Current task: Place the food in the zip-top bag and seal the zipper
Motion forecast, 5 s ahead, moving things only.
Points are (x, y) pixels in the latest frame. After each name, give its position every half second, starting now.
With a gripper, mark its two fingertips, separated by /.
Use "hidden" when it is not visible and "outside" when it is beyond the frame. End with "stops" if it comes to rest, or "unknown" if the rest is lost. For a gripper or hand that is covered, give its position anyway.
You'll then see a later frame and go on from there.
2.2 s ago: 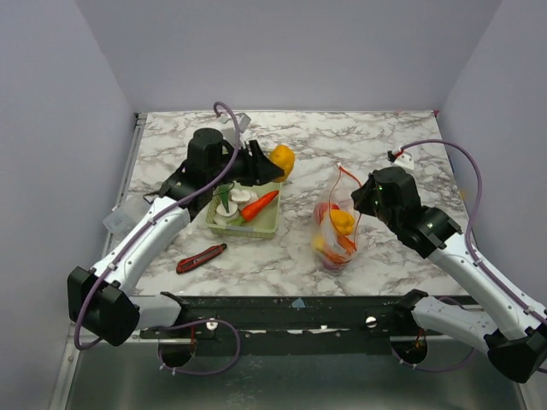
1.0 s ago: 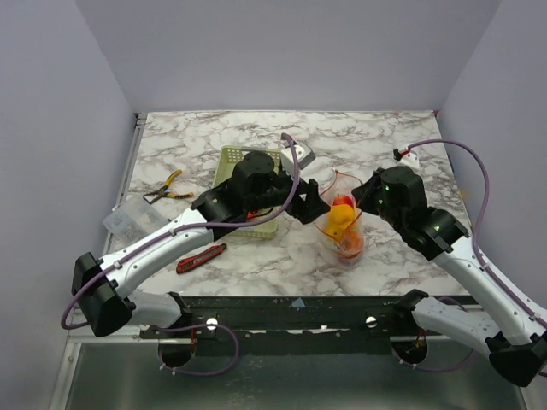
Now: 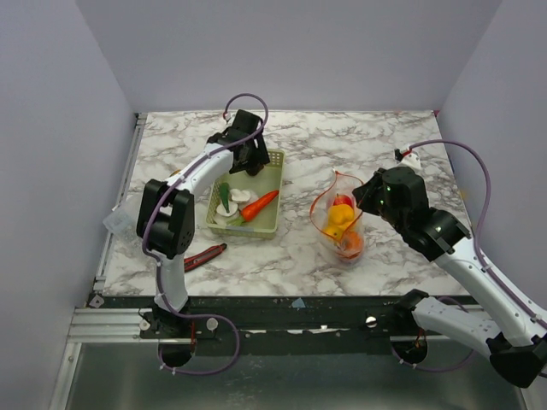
green cucumber: (224, 196) (223, 197) (222, 198) (221, 198) (220, 209) (219, 208) (219, 208) (218, 210) stops
robot's left gripper: (242, 168)/(263, 162) (240, 172)/(254, 157) (251, 177)/(259, 162) (244, 177)/(253, 163) (240, 191)/(254, 179) (231, 170)/(252, 166) (231, 174)/(248, 175) (209, 181)/(229, 177) (209, 212)/(219, 209) (209, 210)/(226, 205) (216, 213)/(229, 209)

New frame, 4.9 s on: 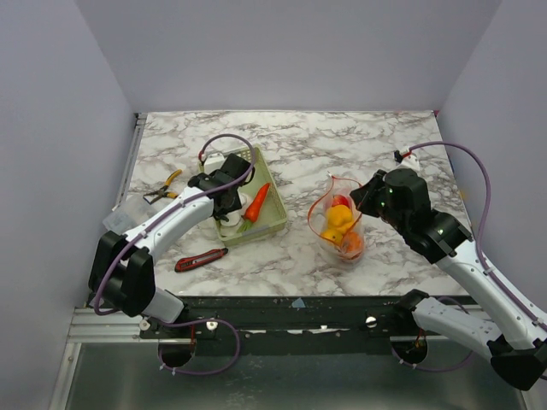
green cucumber: (220, 212) hidden hidden (261, 175) (317, 197) (318, 206) (333, 223) stops
robot's left gripper: (217, 210)/(229, 206) (219, 218)/(230, 215) (224, 214)/(225, 214) (245, 193)/(246, 193) (298, 219)/(299, 220) (280, 205)/(281, 207) (299, 211)/(300, 214) (321, 212)/(323, 218) (269, 176)/(287, 193) (243, 196)/(259, 200) (260, 194)/(271, 197)

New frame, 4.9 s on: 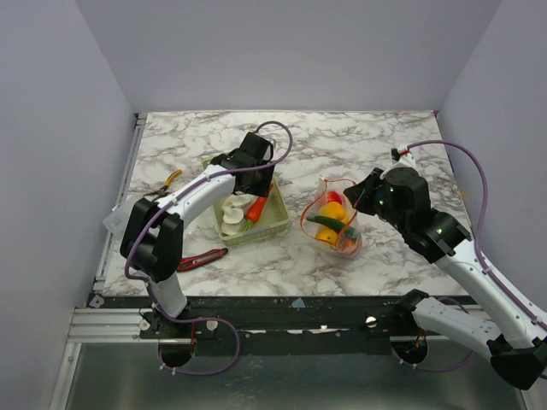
orange carrot with green top: (258, 205) (258, 207) (257, 209) (265, 199) (280, 175) (314, 185) (321, 191) (326, 193) (326, 188) (337, 201) (333, 208)
robot's left gripper: (256, 191)/(267, 194) (256, 202)/(268, 206) (255, 205)/(265, 209) (256, 208)/(264, 210) (274, 166)/(281, 169) (320, 185)/(323, 190) (331, 192)/(335, 197) (326, 186)/(330, 191) (320, 174)/(324, 179) (338, 196)/(343, 201) (334, 208)/(338, 206)

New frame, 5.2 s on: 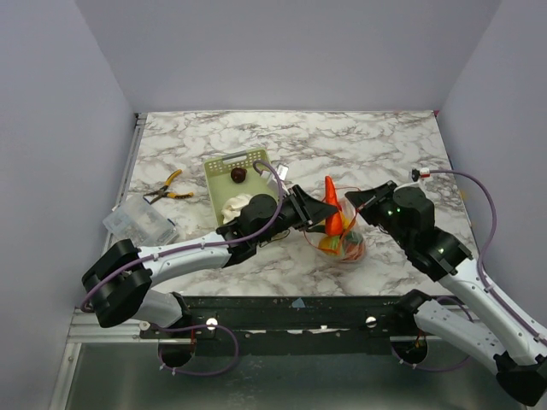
clear zip-top bag with orange zipper: (338, 227) (340, 227) (339, 220) (338, 216) (338, 216) (337, 216) (337, 216) (339, 219) stops
yellow bell pepper: (338, 222) (337, 220) (334, 211) (332, 208) (331, 208) (331, 208) (330, 208) (336, 212) (341, 216) stops
red apple: (337, 211) (335, 209) (329, 199) (326, 194) (326, 194) (325, 194) (325, 194) (328, 200) (331, 206) stops
orange-pink peach: (352, 249) (356, 250) (354, 240) (354, 235) (353, 235) (353, 236) (352, 236) (356, 238) (360, 240) stops
robot's left gripper: (332, 210)/(336, 209) (334, 214)/(340, 213) (326, 212)/(341, 215) (316, 211)/(324, 213) (311, 204)/(322, 209) (300, 193)/(312, 198) (314, 207)/(316, 208) (319, 193)/(319, 193) (316, 201)/(316, 201) (316, 201)/(316, 201) (316, 205)/(326, 207)

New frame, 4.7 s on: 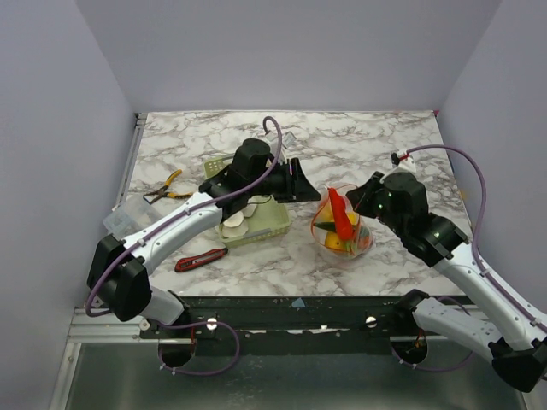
clear zip-top bag with orange zipper: (342, 223) (340, 222) (335, 215) (334, 216) (336, 213) (332, 215) (330, 218) (329, 217) (327, 217) (328, 225) (329, 226)
yellow bell pepper: (343, 219) (341, 218) (327, 215) (329, 215) (331, 211) (328, 214) (323, 220) (322, 219) (321, 219) (323, 225) (324, 225)
green cucumber: (340, 229) (338, 227) (336, 222) (340, 214) (348, 214) (345, 216) (344, 215) (343, 214) (339, 213) (338, 229) (340, 231)
orange carrot with green top: (341, 218) (339, 217) (343, 213) (341, 213) (341, 209) (338, 211) (334, 211) (332, 211) (330, 211) (331, 219) (332, 220)
red apple: (331, 208) (330, 208) hidden hidden hidden hidden (308, 209) hidden hidden hidden hidden
yellow lemon: (335, 241) (333, 240) (323, 232) (326, 232) (328, 230) (326, 232) (312, 234) (314, 234) (318, 232) stops
orange-pink peach: (362, 241) (360, 241) hidden hidden hidden (334, 248) (328, 250) (326, 251) (325, 251) (330, 252) (332, 254)
robot's left gripper: (314, 197)/(321, 197) (321, 213)/(324, 214) (324, 200)/(324, 200) (330, 204)/(330, 204) (327, 200)/(327, 200) (324, 198)/(324, 198) (326, 197)/(326, 197) (324, 200)/(324, 200) (323, 198)/(326, 198) (334, 202)/(342, 204) (336, 200)/(346, 204)
robot's right gripper: (349, 192)/(349, 193) (348, 192)/(348, 192) (354, 191)/(354, 191) (350, 188)/(350, 188) (347, 188)/(348, 188) (337, 192)/(341, 193) (331, 194)/(355, 191) (337, 190)/(354, 187) (338, 184)/(338, 184) (340, 187)/(340, 187) (342, 185)/(342, 185)

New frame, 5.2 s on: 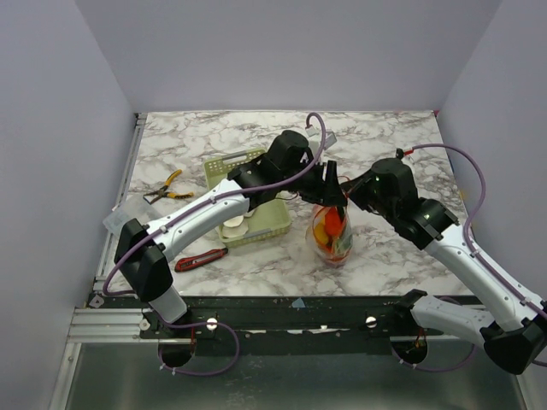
yellow bell pepper: (324, 225) (324, 225) (324, 225) (322, 226) (320, 227) (318, 229) (311, 223) (309, 222) (311, 222) (316, 223) (316, 232)
green cucumber: (340, 231) (337, 226) (334, 222) (332, 220) (333, 219) (334, 219) (335, 217) (337, 218) (340, 219) hidden hidden
red apple: hidden hidden hidden hidden hidden (304, 214) (297, 214) (293, 214) (294, 216) (295, 226) (298, 238)
yellow lemon: (321, 234) (318, 237) (314, 239) (314, 241) (318, 241) (321, 242) (319, 239) (316, 240) (314, 243) (322, 242) (326, 247)
orange-pink peach: (334, 254) (335, 252) (336, 250) (336, 249) (337, 248) (337, 248) (339, 242) (340, 238) (345, 238) hidden hidden
robot's left gripper: (337, 199)/(347, 202) (337, 199)/(345, 202) (304, 185)/(310, 190) (304, 186)/(309, 200) (313, 179)/(313, 196) (312, 192)/(312, 192) (306, 192)/(306, 193) (309, 199)/(310, 200) (310, 199)/(310, 200) (310, 202)/(311, 202) (310, 214)/(310, 214)
robot's right gripper: (342, 185)/(342, 185) (340, 184)/(340, 184) (338, 187)/(338, 187) (323, 195)/(323, 195) (319, 199)/(319, 199) (317, 198)/(321, 197) (315, 191)/(340, 178) (301, 213)/(321, 191) (314, 215)/(335, 194) (335, 202)/(341, 196) (321, 211)/(332, 197)

